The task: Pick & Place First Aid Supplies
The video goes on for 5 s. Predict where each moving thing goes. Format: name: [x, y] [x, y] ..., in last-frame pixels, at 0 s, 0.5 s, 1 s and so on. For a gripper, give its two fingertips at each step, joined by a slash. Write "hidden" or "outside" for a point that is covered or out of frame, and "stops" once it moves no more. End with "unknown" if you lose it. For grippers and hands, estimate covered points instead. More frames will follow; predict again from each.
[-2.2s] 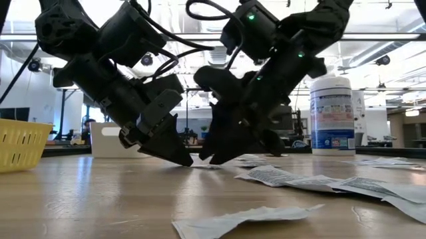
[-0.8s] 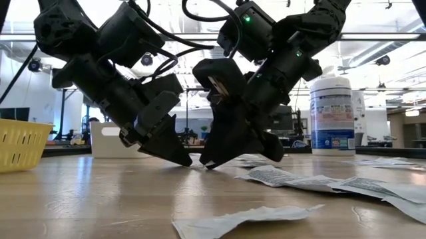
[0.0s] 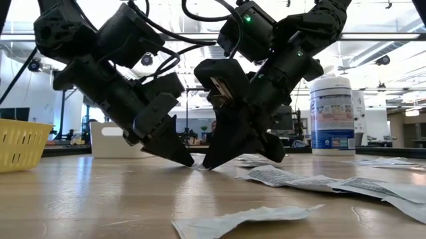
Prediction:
small white packet: [201, 163] [199, 163] [204, 136] [201, 108] [191, 93] [185, 83] [182, 77] [183, 79] [162, 105] [88, 102] [7, 46]
robot's left gripper: [186, 162]/[190, 162] [187, 145]/[189, 144] [169, 104]/[169, 100] [177, 81]/[174, 73] [180, 79]/[178, 70] [175, 75]/[171, 66] [173, 70]/[173, 70] [173, 70]/[173, 70] [155, 96]/[155, 96] [96, 89]/[96, 89] outside
robot's right gripper: [208, 167]/[208, 167] [209, 167]/[209, 167] [219, 147]/[219, 147] [220, 119]/[220, 119] [204, 98]/[204, 98] [196, 87]/[196, 87] [196, 87]/[196, 87] [196, 90]/[196, 90] [201, 95]/[205, 102] [212, 104]/[217, 112] [215, 108]/[218, 114]

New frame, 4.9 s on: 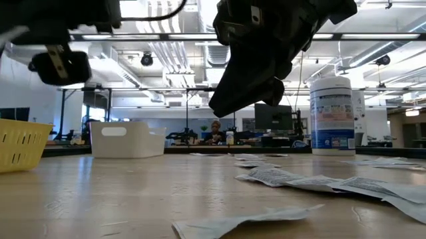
small white packet: [8, 37] [3, 80] hidden hidden hidden hidden hidden hidden hidden hidden hidden
square white wipe packet: [256, 165] [256, 165] [256, 165] [256, 165] [256, 165] [256, 165] [256, 165] [256, 165] [256, 165] [252, 165] [231, 165]
robot's left gripper: outside outside outside outside outside [33, 77]/[24, 65] [133, 61]/[125, 52] [185, 91]/[180, 88] [181, 115]/[179, 116] [154, 111]/[150, 111] [153, 123]/[150, 123]
robot's right gripper: [214, 107]/[218, 113] [215, 109]/[217, 113] [214, 109]/[216, 113] [214, 111]/[216, 114] [214, 111]/[216, 114] [219, 115]/[222, 119] [257, 142]/[260, 143] [281, 149]/[282, 149] [276, 145]/[278, 144] [264, 162]/[266, 161] [232, 170]/[235, 169]

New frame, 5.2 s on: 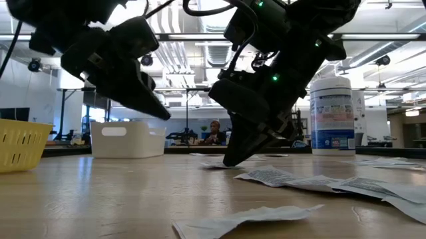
square white wipe packet: [223, 165] [219, 165] [216, 165] [212, 165] [212, 165] [211, 165] [210, 165] [210, 164] [209, 169] [210, 167] [214, 159]
robot's left gripper: [167, 114]/[164, 112] [170, 115]/[168, 113] [187, 138]/[186, 138] [191, 162]/[190, 164] [187, 167]/[186, 169] [184, 170]/[183, 172] [184, 171]/[183, 172] [185, 170]/[183, 171] [186, 169]/[184, 169] [184, 171]/[183, 171] [189, 173]/[187, 171]
robot's right gripper: [229, 169]/[232, 169] [217, 132]/[219, 134] [247, 119]/[249, 120] [254, 129]/[255, 130] [255, 137]/[253, 135] [253, 166]/[244, 156] [236, 171]/[228, 160] [223, 168]/[216, 158] [223, 168]/[216, 158] [237, 173]/[229, 163] [227, 168]/[221, 158]

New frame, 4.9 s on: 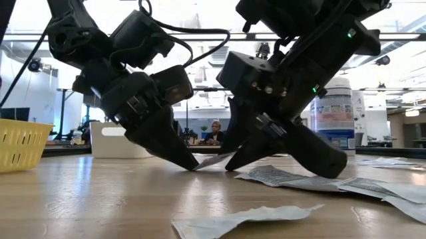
square white wipe packet: [213, 161] [216, 152] [219, 143] [257, 114] [337, 91] hidden hidden hidden hidden hidden hidden
robot's left gripper: [188, 173]/[187, 172] [190, 171]/[189, 169] [193, 155]/[191, 152] [193, 133]/[191, 129] [196, 130]/[193, 126] [196, 129]/[194, 125] [196, 129]/[194, 125] [197, 128]/[195, 124] [198, 127]/[196, 123] [198, 127]/[196, 123] [199, 129]/[197, 127]
robot's right gripper: [228, 169]/[222, 159] [225, 165]/[223, 161] [222, 156]/[222, 156] [266, 119]/[266, 119] [346, 97]/[346, 97] outside outside outside outside outside outside

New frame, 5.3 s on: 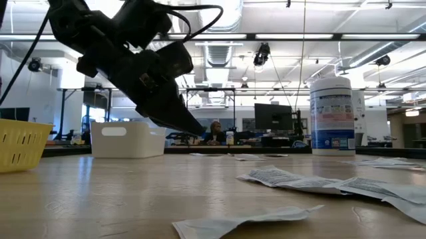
printed white packet: [369, 163] [369, 163] [369, 163] [369, 163] [356, 163] [323, 164] [285, 166] [253, 167] [247, 167] stops
robot's left gripper: [200, 132]/[199, 129] [200, 132]/[199, 129] [193, 132]/[191, 127] [184, 131]/[181, 126] [183, 132]/[180, 127] [190, 132]/[188, 129] [193, 133]/[190, 132] [200, 137]/[196, 140] [212, 125]/[211, 127] [227, 107]/[227, 107] [229, 148]/[229, 148]
robot's right gripper: outside [381, 100]/[385, 101] [362, 129]/[366, 128] [357, 147]/[360, 146] [360, 165]/[360, 165] [329, 172]/[329, 172] [287, 174]/[287, 174] [244, 159]/[244, 159] [264, 142]/[264, 142] [298, 124]/[298, 124] [288, 137]/[288, 137]

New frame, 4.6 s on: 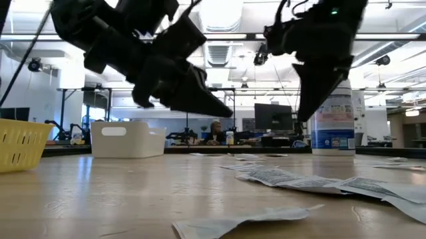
robot's left gripper: [227, 113]/[227, 113] [229, 154]/[229, 154] [227, 166]/[227, 166] [222, 171]/[222, 171] [221, 172]/[221, 172] [221, 173]/[221, 173] [221, 174]/[221, 174] [221, 174]/[221, 174] [226, 170]/[226, 170] [229, 167]/[229, 167] [226, 145]/[226, 145]
robot's right gripper: [302, 120]/[302, 120] [281, 139]/[281, 139] [275, 151]/[275, 151] [271, 153]/[277, 156] [271, 166]/[280, 171] [269, 163]/[280, 170] [261, 162]/[271, 168] [263, 164]/[272, 168] [264, 165]/[272, 168] [269, 177]/[270, 177] [267, 166]/[267, 166]

